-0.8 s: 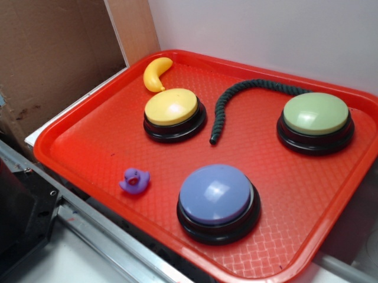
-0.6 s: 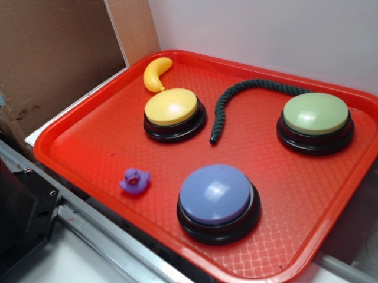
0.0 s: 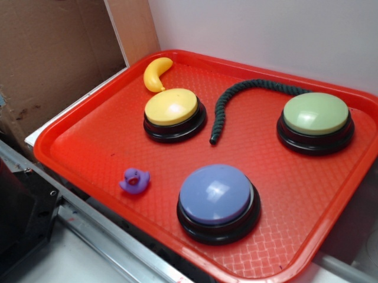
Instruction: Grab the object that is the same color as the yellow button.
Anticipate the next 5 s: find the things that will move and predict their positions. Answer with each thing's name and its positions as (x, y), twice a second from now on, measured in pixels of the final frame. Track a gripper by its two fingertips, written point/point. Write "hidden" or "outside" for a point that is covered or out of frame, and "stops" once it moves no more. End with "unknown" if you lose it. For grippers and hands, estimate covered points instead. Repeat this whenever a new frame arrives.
yellow toy banana: (155, 73) (155, 73) (155, 73) (157, 73) (157, 73) (156, 73) (158, 74) (163, 75) (169, 77) stops
robot's right gripper: outside outside outside (148, 5)/(187, 13) (142, 26)/(179, 32) (116, 31)/(150, 35) (122, 45)/(155, 50) (140, 69)/(171, 74) (155, 82)/(185, 90) (157, 90)/(177, 96) (153, 88)/(173, 94)

